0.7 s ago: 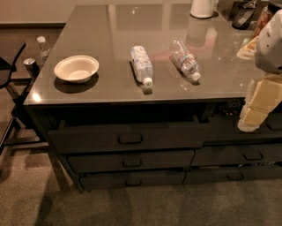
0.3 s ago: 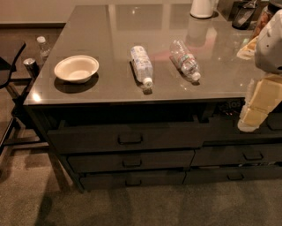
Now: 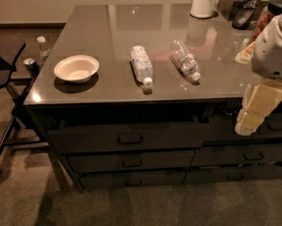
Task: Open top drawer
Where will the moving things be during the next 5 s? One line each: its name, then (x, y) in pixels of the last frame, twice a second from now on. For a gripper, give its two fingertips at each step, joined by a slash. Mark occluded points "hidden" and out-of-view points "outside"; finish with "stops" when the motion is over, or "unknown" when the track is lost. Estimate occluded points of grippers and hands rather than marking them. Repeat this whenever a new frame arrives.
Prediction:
robot gripper: (242, 132)/(236, 60) (221, 153)/(217, 84) (209, 165)/(206, 99) (201, 172)/(199, 108) (191, 177)/(192, 116) (179, 177)/(184, 122) (170, 172)/(177, 123) (161, 168)/(169, 122) (152, 164)/(161, 122) (147, 161)/(156, 121) (146, 163)/(154, 124)

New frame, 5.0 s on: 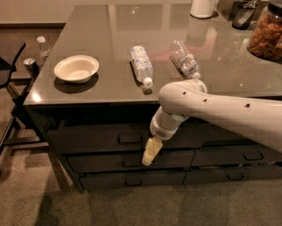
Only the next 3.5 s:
dark gray top drawer: (129, 135) (129, 138) (129, 142) (129, 144) (129, 148) stops
robot gripper: (146, 163)/(154, 124) (149, 170)/(157, 129) (152, 177)/(160, 134) (154, 181)/(163, 138) (160, 189)/(169, 143) (163, 196)/(173, 147) (159, 197)/(168, 148) (157, 198)/(165, 149)

